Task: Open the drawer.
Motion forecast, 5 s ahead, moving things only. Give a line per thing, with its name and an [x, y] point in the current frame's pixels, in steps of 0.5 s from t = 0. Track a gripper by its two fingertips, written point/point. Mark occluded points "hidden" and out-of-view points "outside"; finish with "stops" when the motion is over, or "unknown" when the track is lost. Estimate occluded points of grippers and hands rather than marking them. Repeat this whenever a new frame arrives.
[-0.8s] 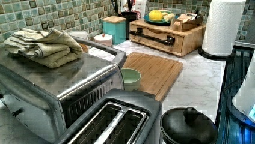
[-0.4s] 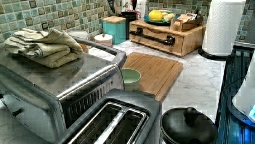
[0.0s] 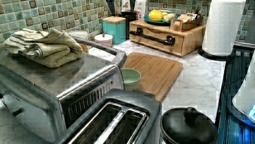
black robot gripper: [113, 15]/[132, 12] [117, 27]/[133, 21] [122, 26]/[136, 21] [127, 26]/[139, 22] [130, 25]/[142, 20] [133, 26]/[145, 19] [137, 30]/[148, 22] [139, 34]/[151, 27] [140, 40]/[152, 33] [141, 46]/[154, 38] [141, 48]/[152, 40]

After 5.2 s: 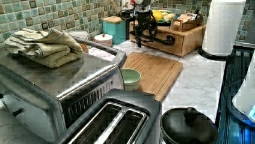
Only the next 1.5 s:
black robot gripper: [140, 48]/[152, 40] [138, 49]/[150, 41] [137, 49]/[149, 41] [129, 52]/[142, 44]

